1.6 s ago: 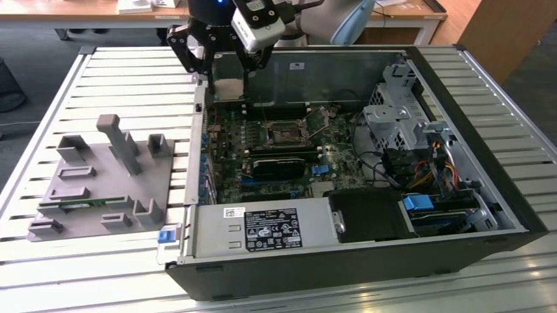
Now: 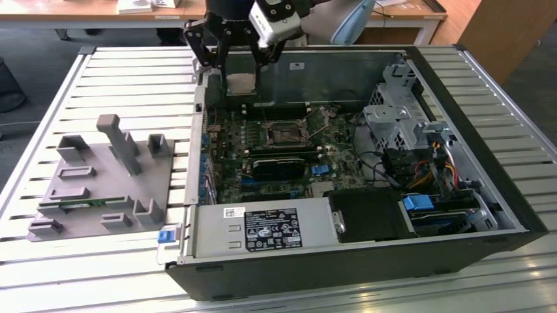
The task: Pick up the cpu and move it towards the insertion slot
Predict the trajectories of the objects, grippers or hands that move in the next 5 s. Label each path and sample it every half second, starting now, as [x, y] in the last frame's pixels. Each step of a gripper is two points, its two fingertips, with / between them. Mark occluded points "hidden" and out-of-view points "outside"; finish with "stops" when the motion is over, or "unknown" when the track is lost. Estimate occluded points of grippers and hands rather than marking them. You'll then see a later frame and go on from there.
square silver CPU: [240, 84] [245, 83] [249, 81] [252, 79] [256, 77] [259, 75] [262, 73] [265, 70] [268, 68] [271, 65] [275, 64]
gripper: [255, 82]/[227, 84] [259, 81]/[231, 82] [262, 79]/[235, 80] [265, 77]/[238, 79] [268, 75]/[241, 77] [272, 73]/[245, 75] [275, 71]/[248, 72] [278, 69]/[252, 70] [281, 66]/[255, 68] [283, 64]/[258, 66] [287, 63]/[261, 64]

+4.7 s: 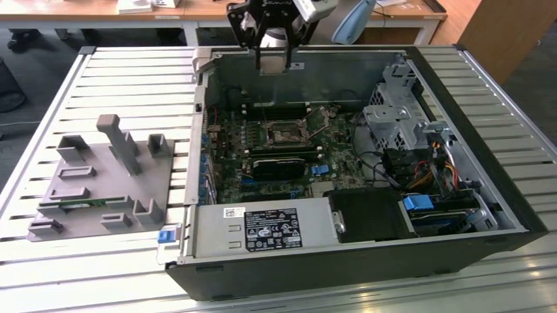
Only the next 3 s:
square silver CPU: [272, 64] [276, 64] [279, 64] [283, 64] [287, 64] [291, 64] [295, 63]
gripper: [285, 64]/[259, 65] [288, 63]/[263, 64] [291, 63]/[266, 64] [295, 63]/[270, 64] [299, 63]/[274, 64] [303, 63]/[279, 64] [307, 63]/[282, 64]

